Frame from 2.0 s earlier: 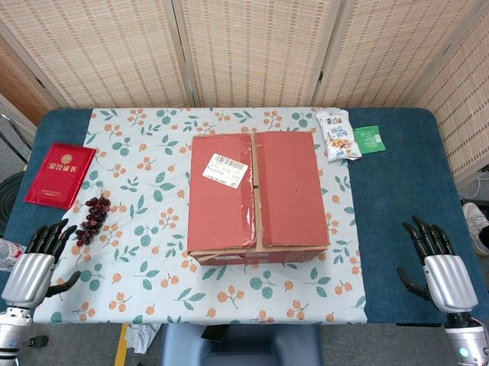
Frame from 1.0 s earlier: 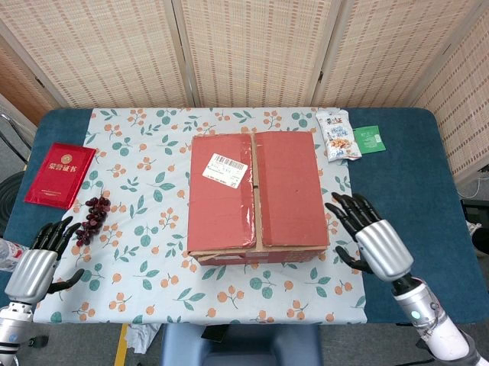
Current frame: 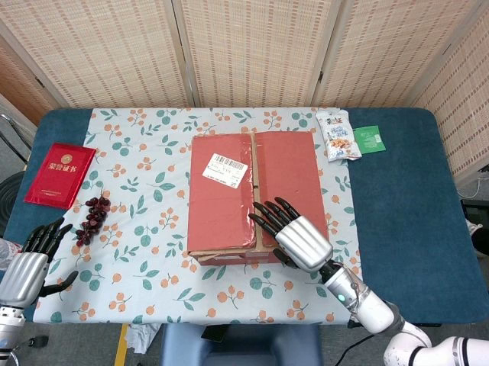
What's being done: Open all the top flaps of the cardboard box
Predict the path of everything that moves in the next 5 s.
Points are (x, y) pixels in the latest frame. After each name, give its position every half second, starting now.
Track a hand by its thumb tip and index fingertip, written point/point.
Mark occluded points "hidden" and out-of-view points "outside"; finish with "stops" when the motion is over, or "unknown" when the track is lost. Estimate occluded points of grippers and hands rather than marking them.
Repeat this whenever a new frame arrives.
red cardboard box: (258, 198) (258, 198) (263, 195) (281, 194) (266, 199) stops
left hand: (77, 271)/(72, 225) (76, 272)/(71, 225) (76, 273)/(72, 227) (85, 276)/(84, 230) (112, 282)/(116, 236) (153, 286)/(165, 241) (189, 272)/(200, 227) (216, 262)/(226, 217) (234, 255)/(244, 210) (240, 251)/(249, 206) (239, 247)/(249, 197)
right hand: (274, 250)/(249, 214) (268, 243)/(243, 204) (294, 231)/(279, 190) (380, 247)/(386, 203) (402, 271)/(414, 227) (400, 276)/(410, 232) (425, 277)/(447, 232) (444, 276)/(469, 231) (459, 275)/(486, 230) (459, 276)/(486, 231) (462, 277)/(487, 232)

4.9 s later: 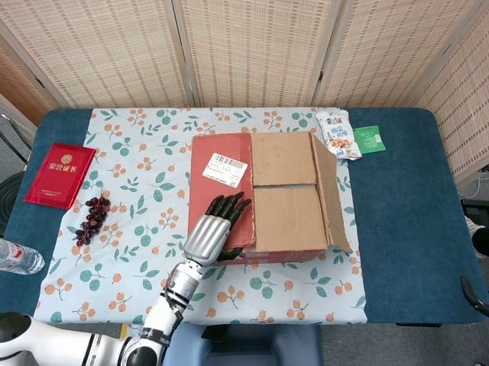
red cardboard box: (264, 199) (264, 197) (264, 196) (233, 191) (253, 197) stops
left hand: (241, 249)/(251, 200) (230, 242)/(242, 187) (210, 217)/(209, 171) (139, 200)/(121, 156) (115, 221)/(98, 178) (88, 226)/(69, 185) (76, 222)/(57, 180) (66, 219)/(45, 177) (57, 216)/(33, 173) (54, 215)/(29, 172) (51, 215)/(26, 172)
right hand: (463, 277)/(487, 232) (459, 278)/(486, 233) (453, 279)/(480, 233) (442, 275)/(467, 227) (399, 257)/(407, 210) (346, 230)/(333, 184) (307, 212)/(290, 170) (296, 199)/(279, 160) (289, 188)/(273, 154) (286, 178)/(272, 139) (288, 158)/(276, 114)

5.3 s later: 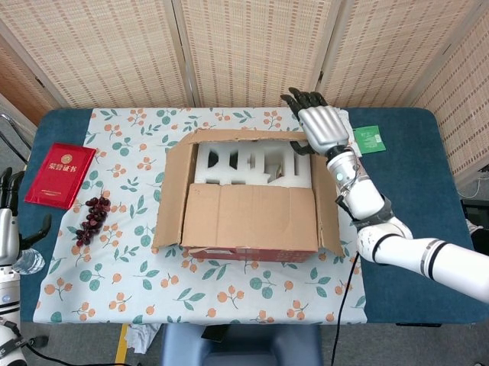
red cardboard box: (249, 197) (249, 188) (249, 179) (249, 185) (249, 196) stops
left hand: (49, 215)/(24, 172) (37, 212)/(9, 170) (33, 211)/(5, 169) (34, 212)/(7, 170) (37, 217)/(11, 175) (40, 222)/(16, 179) (44, 224)/(21, 181) (49, 222)/(24, 181) (49, 221)/(24, 181) (49, 222)/(24, 181) (55, 222)/(29, 181)
right hand: (291, 142)/(280, 95) (291, 114)/(283, 69) (299, 103)/(295, 59) (298, 114)/(292, 71) (290, 156)/(280, 113) (296, 189)/(284, 146) (296, 203)/(281, 163) (298, 210)/(281, 170) (296, 210)/(277, 172) (294, 212)/(275, 173) (298, 215)/(276, 171)

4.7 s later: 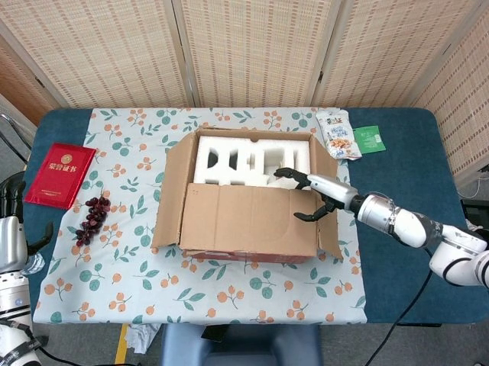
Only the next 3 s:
red cardboard box: (248, 197) (248, 198) (248, 198) (248, 204) (248, 212) stops
left hand: (50, 222)/(24, 181) (57, 223)/(33, 181) (66, 221)/(43, 180) (73, 222)/(53, 180) (79, 223)/(60, 182) (80, 236)/(65, 197) (79, 259)/(72, 217)
right hand: (294, 214)/(274, 174) (300, 215)/(277, 169) (305, 236)/(276, 185) (310, 282)/(273, 234) (318, 293)/(280, 249) (349, 259)/(332, 218) (387, 262)/(387, 220)

